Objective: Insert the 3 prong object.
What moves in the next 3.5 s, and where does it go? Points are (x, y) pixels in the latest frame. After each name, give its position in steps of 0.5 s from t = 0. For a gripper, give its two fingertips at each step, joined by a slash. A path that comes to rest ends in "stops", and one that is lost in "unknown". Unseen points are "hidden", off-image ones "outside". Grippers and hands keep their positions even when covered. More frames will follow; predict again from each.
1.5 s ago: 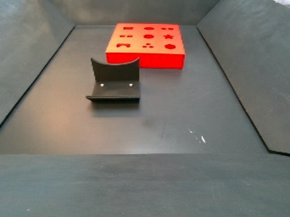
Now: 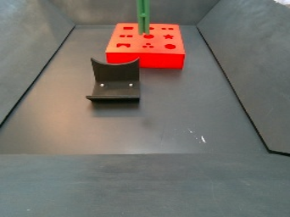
green three-prong peg: (143, 10) (145, 14) (147, 19) (145, 18) (148, 20) (146, 22) (147, 26) (150, 30)
robot gripper: outside outside (137, 1)/(156, 1) (136, 0)/(155, 1) (139, 2)/(159, 3) (137, 5)/(156, 6) (139, 13)/(157, 14) (141, 22)/(159, 23)

